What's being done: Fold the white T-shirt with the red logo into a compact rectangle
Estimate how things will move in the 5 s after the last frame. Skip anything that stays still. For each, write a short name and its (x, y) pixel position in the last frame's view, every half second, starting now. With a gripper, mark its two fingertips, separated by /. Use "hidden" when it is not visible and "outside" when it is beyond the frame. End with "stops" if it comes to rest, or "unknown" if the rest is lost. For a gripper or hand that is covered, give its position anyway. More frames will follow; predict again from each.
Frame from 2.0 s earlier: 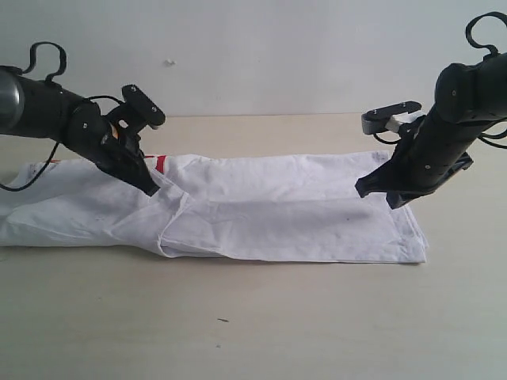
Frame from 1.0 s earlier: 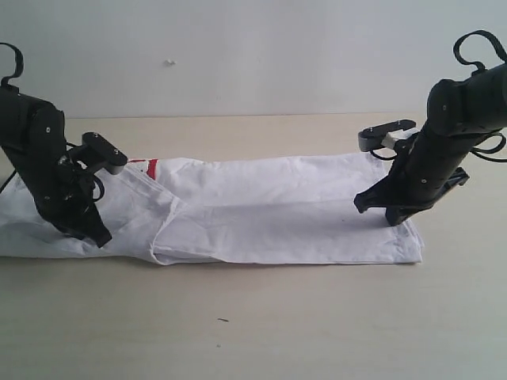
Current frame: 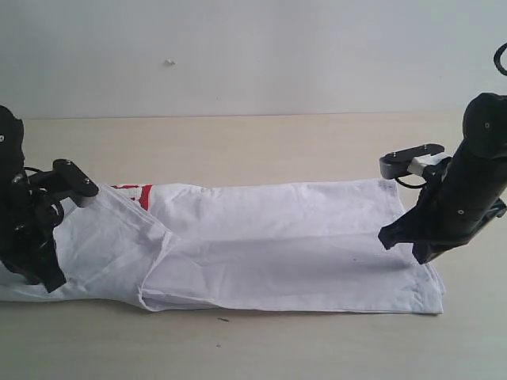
white T-shirt with red logo: (220, 247) (220, 246) (220, 245) (220, 245) (220, 245) (220, 243) (220, 241) (220, 239) (220, 237) stops
robot's left gripper: (42, 278)/(42, 278) (37, 220)/(37, 220) (145, 183)/(145, 183) (141, 190)/(142, 191) (122, 156)/(122, 156) (52, 201)/(53, 201) (44, 221)/(45, 221) outside/(3, 191) outside/(25, 206) outside/(37, 216) (11, 238)/(17, 235)
robot's right gripper: (417, 258)/(417, 258) (394, 219)/(394, 219) (368, 209)/(368, 209) (378, 204)/(378, 203) (377, 193)/(377, 193) (364, 202)/(365, 202) (368, 193)/(368, 193) (367, 176)/(381, 172) (363, 178)/(378, 174) (359, 177)/(374, 175) (359, 177)/(372, 175)

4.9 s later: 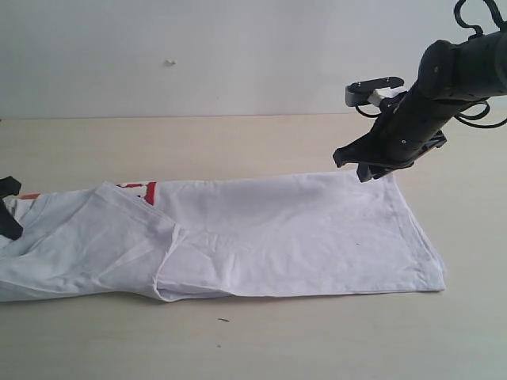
white T-shirt with red logo: (220, 237) (226, 225) (245, 224) (273, 230) (301, 237) (312, 239) (313, 237) (324, 225) (336, 212) (318, 220) (304, 226)
robot's left gripper: (8, 237)/(19, 233) (28, 182)/(33, 180) (227, 102)/(233, 101) (370, 187)/(411, 197) (257, 98)/(296, 112) (172, 74)/(213, 84) (143, 89)/(184, 99) (152, 84)/(175, 92) (164, 122)/(176, 127) (173, 132)/(173, 132) (147, 87)/(147, 88)
robot's right gripper: (358, 177)/(372, 175) (364, 173)/(372, 171) (424, 61)/(428, 61) (451, 26)/(455, 26) (412, 133)/(439, 135) (399, 219)/(426, 222) (381, 224)/(402, 228) (402, 117)/(403, 117) (418, 118)/(420, 118) (332, 225)/(333, 225) (286, 240)/(286, 240)

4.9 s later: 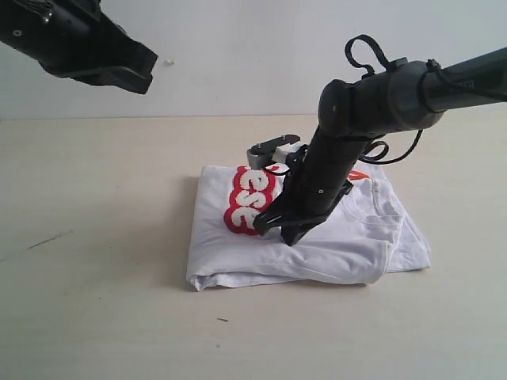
white T-shirt with red logo: (304, 226) (303, 226) (303, 226) (300, 225) (303, 222) (305, 211) (303, 210) (303, 211) (299, 214) (230, 254) (230, 253)
robot's left gripper: (149, 86)/(149, 86) (147, 90)/(148, 90) (148, 89)/(148, 89) (148, 88)/(148, 88) (148, 86)/(149, 86) (149, 81)/(149, 81) (148, 80)/(149, 80) (148, 84)/(149, 84) (149, 91)/(150, 91) (142, 173)/(142, 173) (176, 294)/(177, 294)
robot's right gripper: (286, 243)/(286, 243) (338, 184)/(368, 182) (380, 219)/(414, 222) (370, 225)/(399, 228) (385, 201)/(390, 201) (366, 103)/(371, 101) (355, 132)/(372, 123) (351, 144)/(362, 140) (331, 182)/(331, 182) (275, 207)/(275, 207) (305, 165)/(306, 165)

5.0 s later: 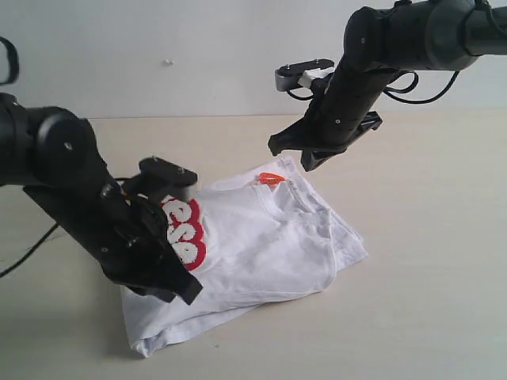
white T-shirt with red logo: (230, 253) (227, 239) (217, 235) (217, 235) (230, 222) (251, 200) (251, 206) (245, 208) (231, 213) (226, 215) (226, 215)
robot's left gripper: (176, 294)/(177, 294) (143, 280)/(143, 280) (130, 243)/(130, 243) (123, 187)/(123, 188) (123, 188)/(123, 188) (123, 188)/(124, 188) (125, 189)/(125, 189) (131, 203)/(131, 203) (129, 199)/(129, 199) (127, 201)/(128, 201) (152, 183)/(153, 183)
robot's right gripper: (305, 165)/(306, 165) (321, 155)/(321, 155) (304, 179)/(324, 177) (285, 200)/(307, 199) (294, 192)/(296, 192) (305, 120)/(307, 118) (307, 113)/(324, 102) (329, 190)/(329, 190) (296, 227)/(296, 227) (289, 182)/(289, 182) (282, 144)/(282, 144)

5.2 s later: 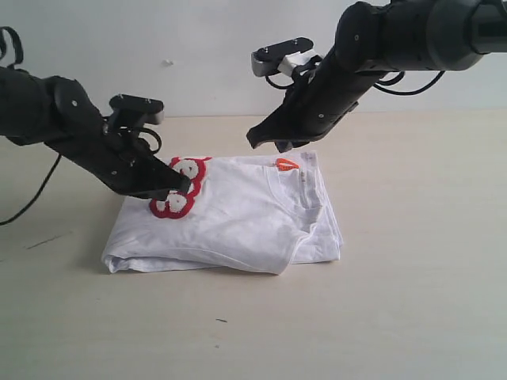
robot's left gripper: (167, 197)/(167, 197) (171, 195)/(172, 195) (118, 94)/(119, 94) outside outside outside stops
robot's right gripper: (279, 143)/(280, 143) (281, 139)/(281, 139) (295, 56)/(296, 56) outside outside outside outside stops

